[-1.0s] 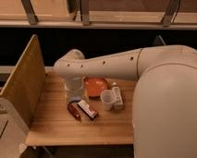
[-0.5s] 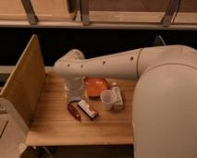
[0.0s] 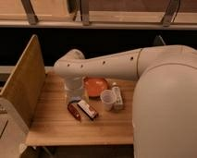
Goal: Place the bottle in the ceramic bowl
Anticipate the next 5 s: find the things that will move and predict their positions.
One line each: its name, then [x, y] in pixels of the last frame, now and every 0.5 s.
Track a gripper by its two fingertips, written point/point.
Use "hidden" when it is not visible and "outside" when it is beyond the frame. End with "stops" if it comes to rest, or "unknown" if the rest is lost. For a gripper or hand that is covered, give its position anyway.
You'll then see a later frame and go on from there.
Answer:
robot's right gripper: [68, 104]/[87, 101] [68, 104]/[87, 101] [68, 103]/[87, 101] [73, 90]/[92, 89] [90, 86]/[108, 87] [82, 86]/[100, 86] [98, 79]/[115, 81] [115, 82]/[131, 85] [113, 82]/[129, 86] [110, 86]/[125, 90] [113, 88]/[128, 92]

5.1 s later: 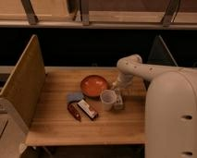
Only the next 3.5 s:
clear plastic bottle with white label: [117, 97] [117, 97] [118, 97] [120, 90] [122, 78] [113, 78] [105, 78] [96, 78]
robot's right gripper: [113, 89]/[128, 94] [112, 92]/[126, 97] [111, 96]/[125, 100] [118, 92]/[121, 93] [122, 81]/[123, 81] [110, 75]/[112, 75] [95, 80]/[97, 80] [91, 80]/[100, 81]

